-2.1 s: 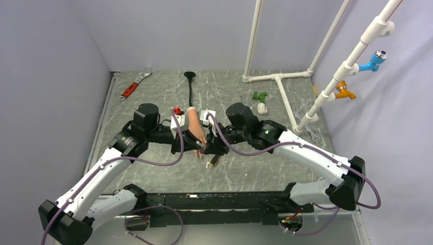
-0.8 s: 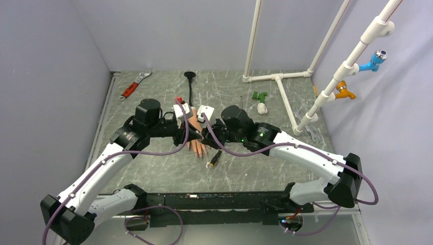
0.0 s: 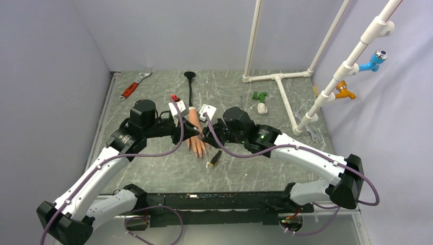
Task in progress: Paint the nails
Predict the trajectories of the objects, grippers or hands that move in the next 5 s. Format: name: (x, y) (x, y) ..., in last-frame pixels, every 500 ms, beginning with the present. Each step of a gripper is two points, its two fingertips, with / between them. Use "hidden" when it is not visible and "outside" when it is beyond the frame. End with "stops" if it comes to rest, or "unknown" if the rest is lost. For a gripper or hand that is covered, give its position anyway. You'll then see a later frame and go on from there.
pink nail polish bottle: (202, 137) (202, 137) (202, 137) (204, 137) (208, 127) (221, 115) stops
nail polish brush cap: (197, 131) (196, 129) (193, 127) (186, 123) (179, 115) (186, 129) (191, 144) hidden hidden hidden hidden
robot's left gripper: (198, 130)/(199, 132) (197, 129)/(198, 132) (195, 127)/(196, 129) (188, 122)/(189, 124) (179, 114)/(180, 116) (185, 124)/(186, 126) (191, 140)/(192, 141) (196, 146)/(198, 147) (199, 151)/(200, 152) stops
robot's right gripper: (203, 138)/(205, 134) (203, 139)/(205, 134) (203, 139)/(205, 135) (205, 139)/(207, 135) (207, 130)/(210, 127) (221, 117)/(225, 115) stops

